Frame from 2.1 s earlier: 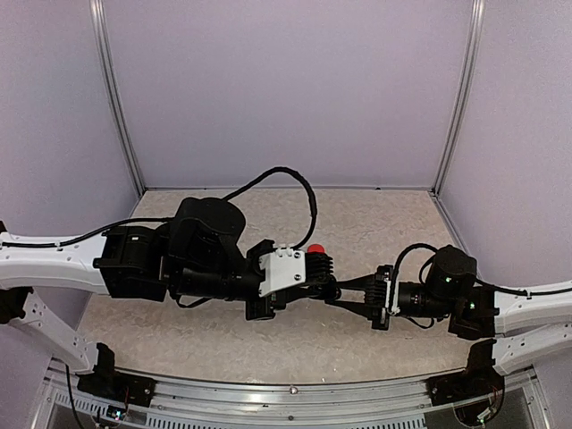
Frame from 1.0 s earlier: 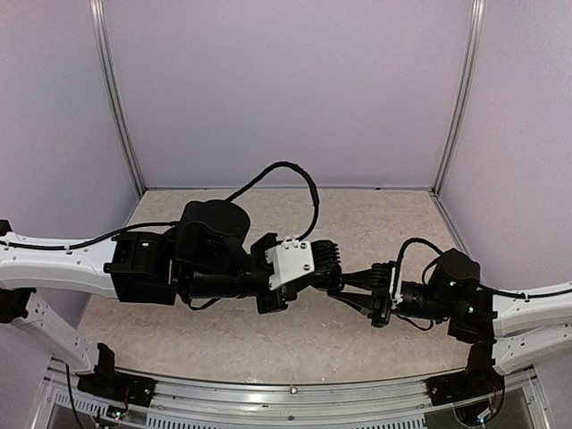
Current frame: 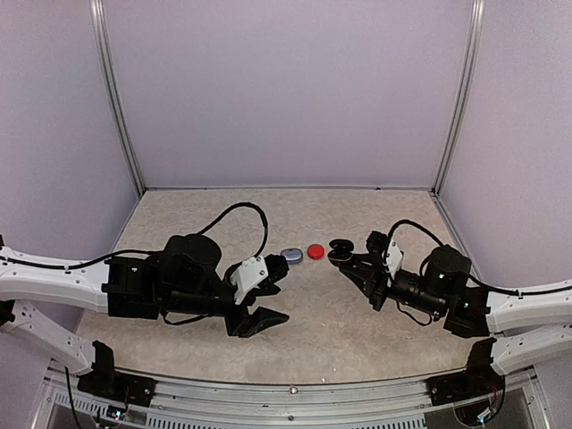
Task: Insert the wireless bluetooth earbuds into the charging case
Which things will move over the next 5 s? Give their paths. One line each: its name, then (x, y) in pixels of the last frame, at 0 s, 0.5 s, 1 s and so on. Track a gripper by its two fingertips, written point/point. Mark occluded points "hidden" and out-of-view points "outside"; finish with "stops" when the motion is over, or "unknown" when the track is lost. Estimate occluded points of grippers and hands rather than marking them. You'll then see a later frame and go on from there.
black charging case: (341, 250) (342, 250) (343, 249) (345, 248) (345, 248) (348, 244) (351, 241) stops
robot's left gripper: (278, 292)/(287, 319) (257, 379)/(260, 404) (239, 418)/outside outside outside (256, 361)/(260, 367) (258, 298)/(264, 300) (240, 307)/(254, 309) (246, 297)/(257, 306) (245, 301)/(253, 311) (246, 299)/(252, 308)
robot's right gripper: (342, 266)/(347, 258) (345, 266)/(350, 259) (344, 267)/(349, 259) (346, 264)/(351, 256) (347, 264)/(351, 256) (347, 263)/(352, 255) (353, 256)/(358, 249) stops

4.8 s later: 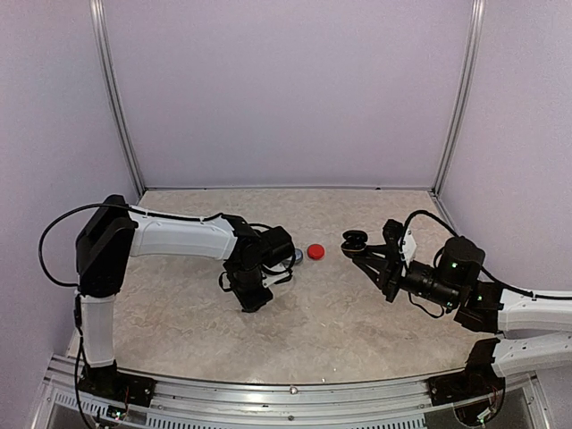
black charging case: (354, 241) (355, 241) (354, 241) (354, 240) (343, 233) (329, 225) (324, 220) (326, 218) (328, 217) stops
robot's left gripper: (248, 300)/(255, 310) (243, 297)/(249, 305) (242, 301)/(248, 308) (248, 294)/(252, 298) (278, 219)/(283, 222) (305, 208)/(309, 211) (322, 212)/(327, 216) (329, 214)/(333, 217) (331, 211)/(336, 213) (331, 210)/(338, 213) (334, 208)/(342, 212)
robot's right gripper: (355, 257)/(360, 250) (356, 257)/(361, 249) (356, 257)/(361, 249) (355, 258)/(360, 250) (342, 253)/(347, 245) (323, 242)/(329, 233) (320, 236)/(326, 228) (321, 235)/(327, 227) (324, 232)/(331, 225) stops

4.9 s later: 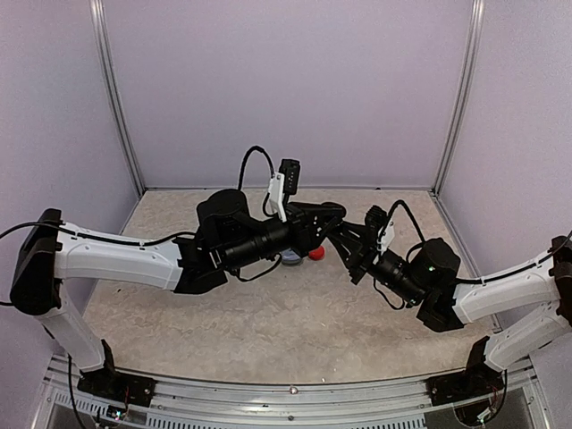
black charging case: (332, 215) (333, 217) (333, 218) (333, 219) (338, 219) hidden hidden hidden (304, 270) stops
robot's left gripper: (332, 209)/(340, 213) (336, 207)/(344, 210) (332, 204)/(344, 208) (321, 195)/(335, 199) (280, 194)/(307, 204) (234, 209)/(265, 218) (231, 228)/(257, 233) (268, 264)/(282, 274) (282, 265)/(296, 279) (278, 256)/(293, 267) (261, 248)/(277, 257)
robot's right gripper: (327, 232)/(334, 225) (328, 231)/(335, 224) (328, 234)/(335, 227) (328, 236)/(334, 229) (336, 236)/(343, 229) (315, 278)/(319, 269) (316, 289)/(319, 280) (309, 280)/(313, 270) stops

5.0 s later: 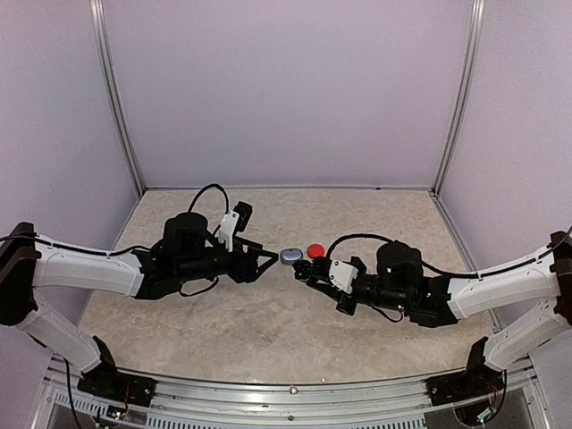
black charging case: (305, 270) (305, 269) (306, 269) (306, 266) (306, 267) (321, 253) (337, 247) (343, 245) (346, 244) (345, 246) (339, 256)
robot's left gripper: (261, 248)/(277, 257) (282, 255)/(296, 267) (290, 258)/(306, 271) (287, 256)/(303, 268) (275, 240)/(290, 249) (259, 267)/(274, 277) (265, 291)/(280, 304) (253, 315)/(268, 331) (273, 312)/(286, 326) (273, 311)/(283, 321) (276, 310)/(281, 317)
robot's right gripper: (309, 284)/(312, 274) (309, 283)/(313, 273) (309, 283)/(313, 273) (310, 281)/(314, 271) (310, 281)/(313, 272) (323, 270)/(327, 261) (340, 262)/(345, 254) (345, 261)/(350, 253) (347, 259)/(352, 252) stops

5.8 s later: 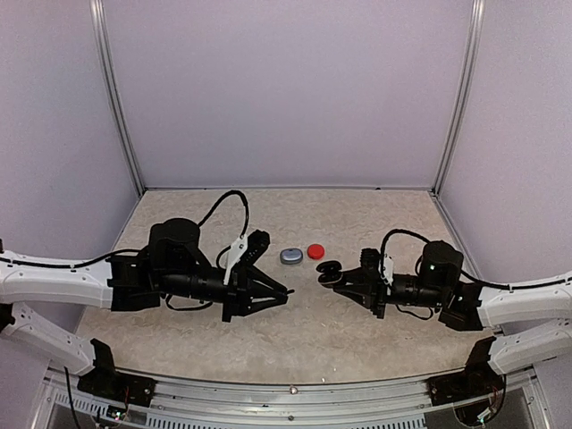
black charging case: (330, 273) (312, 299) (307, 311) (307, 310) (307, 310) (307, 310) (307, 310) (307, 311) (307, 311) (308, 311) (307, 305)
robot's left gripper: (284, 292)/(285, 299) (288, 308)/(288, 316) (300, 311)/(300, 318) (304, 311)/(305, 318) (308, 308)/(309, 316) (302, 311)/(302, 318) (301, 314)/(302, 321) (304, 314)/(305, 321) (307, 313)/(307, 320) (307, 313)/(309, 323) (308, 303)/(312, 318)
robot's right gripper: (335, 287)/(337, 278) (318, 312)/(318, 301) (313, 325)/(311, 313) (312, 324)/(311, 313) (311, 326)/(310, 314) (312, 324)/(311, 312) (312, 324)/(311, 313) (311, 325)/(310, 313) (311, 325)/(310, 313) (312, 326)/(312, 315) (312, 321)/(312, 310)

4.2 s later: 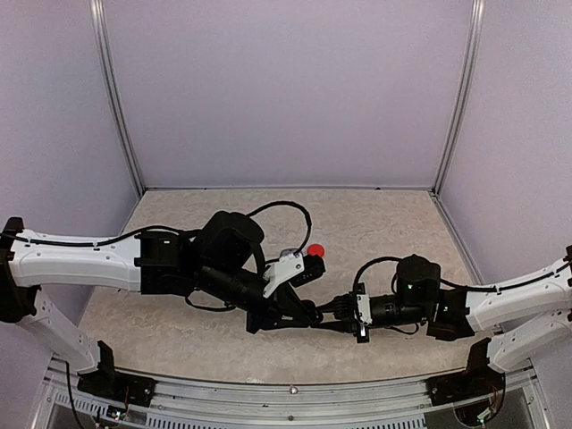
black charging case: (307, 312) (308, 309) (307, 303) (307, 312) (315, 292) (325, 287) (327, 286) (328, 286) (328, 286) (331, 282) (333, 280)
black earbud: hidden hidden hidden (290, 347) (230, 420) (230, 420) hidden hidden hidden hidden hidden
small shiny bead: (293, 390) (293, 390) (293, 390) (295, 391) (308, 405) stops
robot's left gripper: (307, 315)/(308, 322) (307, 307)/(310, 318) (307, 299)/(312, 317) (307, 277)/(312, 301) (275, 295)/(281, 321) (258, 368)/(262, 389) (233, 406)/(239, 426) (229, 408)/(234, 422) (235, 401)/(238, 408) (269, 323)/(274, 328) (257, 329)/(262, 333)
robot's right gripper: (311, 326)/(311, 314) (312, 324)/(312, 312) (310, 319)/(310, 308) (311, 324)/(311, 312) (319, 301)/(321, 291) (330, 295)/(332, 286) (331, 297)/(333, 287) (331, 297)/(333, 288) (332, 296)/(334, 287) (334, 292)/(337, 283) (337, 290)/(339, 281)

